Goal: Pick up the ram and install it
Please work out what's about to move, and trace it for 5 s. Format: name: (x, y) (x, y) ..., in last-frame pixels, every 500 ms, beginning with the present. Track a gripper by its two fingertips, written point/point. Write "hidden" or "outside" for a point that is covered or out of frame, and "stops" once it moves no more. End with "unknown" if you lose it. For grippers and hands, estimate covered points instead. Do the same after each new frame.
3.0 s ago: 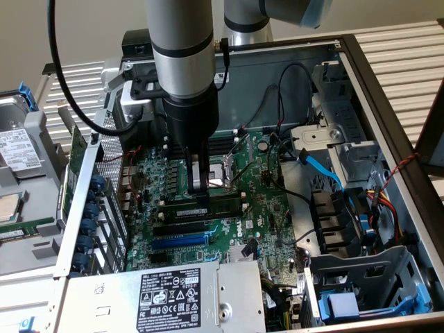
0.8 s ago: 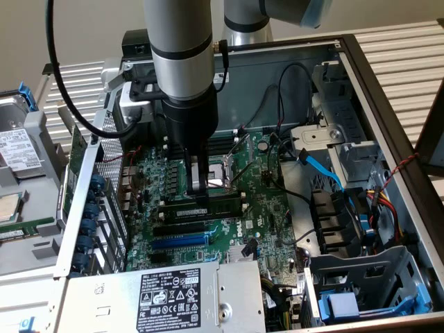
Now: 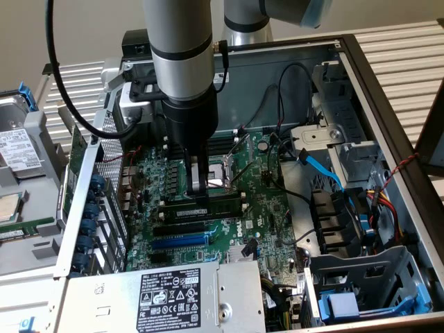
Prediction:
black robot gripper: (202, 204)/(202, 201) (202, 204)/(202, 201) (202, 204)/(202, 201) (202, 205)/(202, 202) (201, 205)/(201, 202) (201, 205)/(201, 203) (201, 203)/(201, 200) (201, 200)/(201, 197) (200, 197)/(200, 194) (200, 194)/(200, 191) (200, 191)/(200, 188)

